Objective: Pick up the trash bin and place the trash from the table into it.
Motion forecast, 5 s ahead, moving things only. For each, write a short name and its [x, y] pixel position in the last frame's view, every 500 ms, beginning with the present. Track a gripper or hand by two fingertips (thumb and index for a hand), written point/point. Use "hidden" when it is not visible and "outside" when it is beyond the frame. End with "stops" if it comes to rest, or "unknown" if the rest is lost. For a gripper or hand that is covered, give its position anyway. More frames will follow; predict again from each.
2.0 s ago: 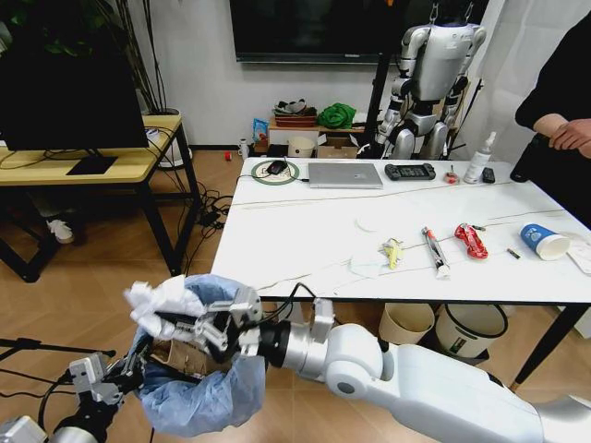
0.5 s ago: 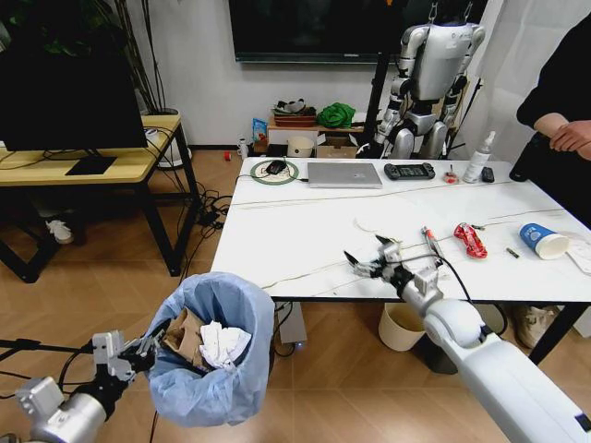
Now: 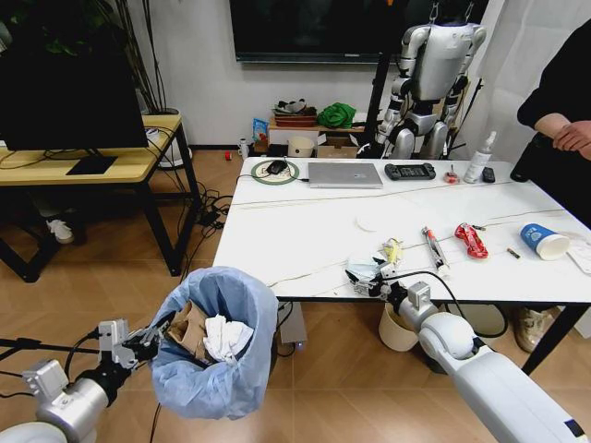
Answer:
light blue face mask: [365, 266] [359, 263] [356, 257] [305, 233] [223, 250] [189, 300] [215, 335] [216, 337] [220, 338] stops
robot's left gripper: [171, 312]/[171, 312] [170, 316]/[170, 316] [169, 319]/[169, 319] [167, 321]/[167, 321] [167, 325]/[167, 324] [165, 320]/[165, 320] [164, 320]/[164, 320] [165, 324]/[165, 324] [169, 325]/[169, 325] stops
robot's right gripper: [375, 259]/[350, 272] [366, 265]/[355, 271] [362, 258]/[362, 258] [329, 232]/[329, 232] [224, 261]/[224, 261] [207, 298]/[205, 301] [234, 271]/[218, 296] [307, 236]/[280, 260] [375, 232]/[345, 244] [403, 245]/[372, 250] [409, 252]/[380, 255]

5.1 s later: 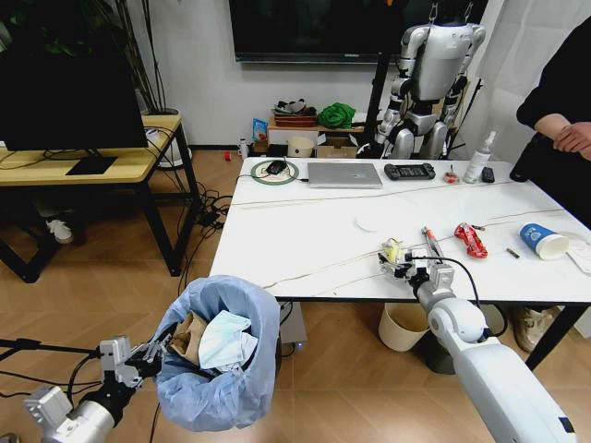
yellow wrapper: [392, 253] [390, 251] [394, 246] [330, 247] [265, 249] [221, 280] [206, 305] [211, 314] [216, 317] stops
robot's right gripper: [410, 254]/[382, 256] [398, 251]/[383, 252] [392, 247]/[392, 247] [336, 244]/[336, 244] [262, 247]/[262, 247] [215, 291]/[214, 291] [209, 304]/[204, 313] [226, 284]/[209, 316] [290, 221]/[264, 242] [359, 201]/[332, 209] [366, 220]/[343, 229]

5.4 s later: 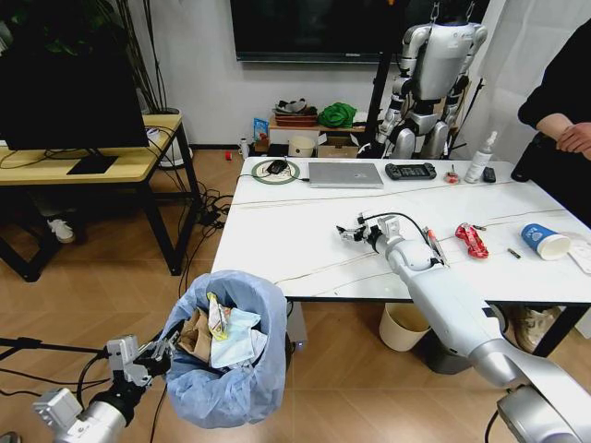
trash bin with blue liner: [226, 350] [226, 350] [226, 350] [227, 350] [228, 351] [228, 351] [227, 352] [226, 350] [231, 359] [236, 367] [241, 377]
light blue face mask: [235, 338] [235, 338] [235, 338] [236, 338] [237, 339] [237, 339] [235, 340] [235, 338] [242, 350] [248, 363] [253, 374]
yellow wrapper: [218, 317] [218, 317] [218, 317] [219, 317] [220, 317] [220, 318] [219, 318] [220, 317] [227, 327] [235, 336] [242, 347]
thin white paper scrap: [366, 221] [366, 220] [368, 218] [322, 220] [275, 222] [240, 242] [223, 287] [229, 322] [237, 334] [246, 345] [251, 355]
robot's left gripper: [180, 323]/[180, 323] [180, 322]/[181, 322] [181, 323]/[181, 322] [182, 322]/[182, 322] [183, 323]/[183, 323] [183, 323]/[183, 323] [181, 324]/[181, 324] [181, 323]/[181, 323] [184, 326]/[184, 326] [197, 332]/[197, 332] [200, 347]/[200, 347]
robot's right gripper: [364, 219]/[340, 227] [367, 220]/[348, 225] [369, 223]/[364, 225] [371, 215]/[371, 215] [312, 201]/[312, 201] [222, 254]/[222, 254] [220, 294]/[216, 300] [243, 289]/[225, 316] [299, 249]/[273, 274] [437, 249]/[405, 261] [490, 305]/[453, 308]

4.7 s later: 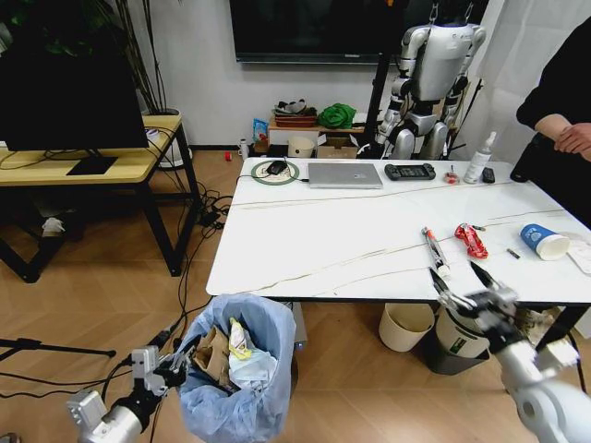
trash bin with blue liner: [238, 371] [243, 381] [248, 391] [247, 395] [247, 393] [247, 393] [248, 393] stops
light blue face mask: [250, 368] [255, 380] [260, 395] [259, 398] [259, 396] [259, 395] [261, 395] stops
yellow wrapper: [238, 340] [244, 352] [248, 368] [247, 373] [247, 372] [248, 371] stops
flattened toothpaste box: [436, 253] [436, 253] [436, 253] [436, 253] [436, 253] [436, 253] [432, 254] [418, 254] [400, 254] [378, 254] [354, 254]
crushed red can: [471, 241] [471, 241] [471, 241] [471, 241] [471, 241] [471, 241] [468, 242] [454, 242] [435, 242] [414, 242] [391, 242]
hand on the left: outside outside outside outside outside outside outside outside [589, 164]/[587, 174] [580, 164]/[573, 174] [559, 164]/[550, 174]
hand on the right: [565, 130]/[555, 150] [564, 131]/[554, 150] [565, 131]/[555, 150] [566, 131]/[556, 150] [566, 131]/[556, 150] [565, 131]/[555, 150] [563, 131]/[553, 150] [552, 131]/[541, 150] [537, 131]/[526, 150] [519, 130]/[508, 150] [498, 130]/[486, 150]
robot's left gripper: [197, 338]/[197, 338] [203, 349]/[203, 349] [209, 364]/[209, 364] [208, 374]/[208, 374] [207, 374]/[207, 374] [207, 372]/[207, 372] stops
robot's right gripper: [470, 266]/[436, 273] [485, 315]/[448, 318] [481, 328]/[443, 331] [470, 332]/[436, 335] [466, 334]/[433, 336] [467, 335]/[435, 337] stops

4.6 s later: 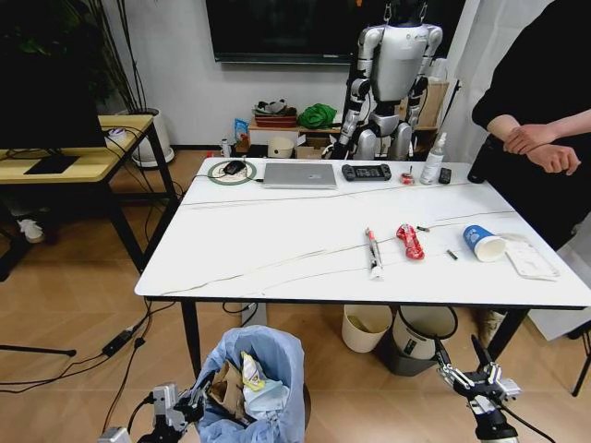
trash bin with blue liner: [252, 393] [252, 393] [252, 393] [246, 393] [232, 393] [227, 386] [226, 384] [225, 383] stops
light blue face mask: [264, 396] [264, 396] [265, 395] [259, 395] [245, 393] [240, 384] [239, 382] [239, 381] [238, 381] stops
yellow wrapper: [252, 371] [252, 371] [253, 370] [247, 371] [232, 369] [225, 361] [224, 360] [224, 359] [224, 358] [221, 357] [219, 355]
flattened toothpaste box: [374, 254] [349, 254] [331, 254] [333, 254] [333, 254] [333, 254] [334, 254] [334, 253] [313, 261] [264, 283] [215, 304]
crushed red can: [410, 242] [386, 242] [368, 242] stops
hand on the left: [578, 164]/[569, 174] [554, 163]/[545, 174] [536, 161]/[525, 171] [498, 133]/[486, 143] [474, 132]/[459, 143] [483, 132]/[468, 143] [481, 137]/[467, 148] stops
hand on the right: [515, 130]/[504, 150] [493, 130]/[482, 150] [478, 126]/[467, 145] [473, 95]/[462, 113] [469, 104]/[456, 116] [478, 105]/[463, 116] [477, 111]/[461, 122] stops
robot's left gripper: [211, 374]/[211, 374] [211, 373]/[211, 373] [211, 373]/[211, 373] [207, 373]/[207, 373] [188, 377]/[188, 377] [182, 372]/[182, 372] [180, 369]/[180, 369] [180, 369]/[180, 369] [179, 369]/[180, 368] [179, 366]/[179, 366] [175, 364]/[175, 364]
robot's right gripper: [471, 338]/[439, 340] [469, 338]/[438, 340] [466, 339]/[434, 341] [443, 279]/[412, 290] [432, 261]/[399, 269] [363, 256]/[334, 261] [352, 259]/[324, 263] [344, 262]/[328, 265] [339, 265]/[336, 266] [320, 260]/[320, 260] [241, 329]/[241, 329]

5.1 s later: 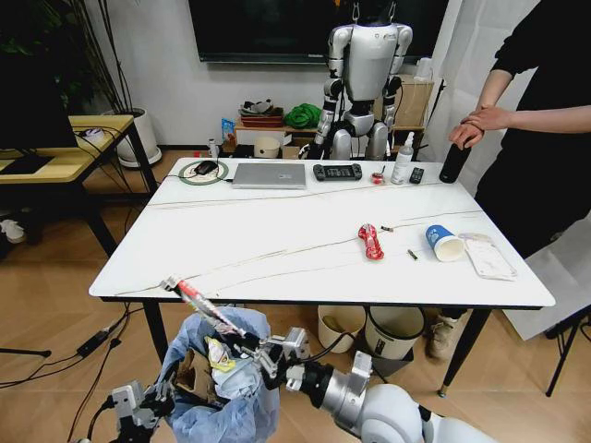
flattened toothpaste box: [205, 308] [199, 324] [196, 330] [206, 362] [210, 369] [210, 369] [210, 367] stops
crushed red can: [371, 242] [371, 242] [371, 242] [371, 242] [371, 242] [371, 242] [371, 242] [370, 242] [324, 229] [233, 299] [224, 339]
robot's right gripper: [234, 337]/[233, 337] [229, 350]/[229, 350] [231, 344]/[225, 353] [246, 303]/[223, 328] [345, 224]/[316, 232] [388, 243]/[361, 247] [387, 252]/[367, 254] [380, 253]/[368, 254] [334, 241]/[323, 244] [235, 319]/[224, 334] [239, 338]/[227, 354]

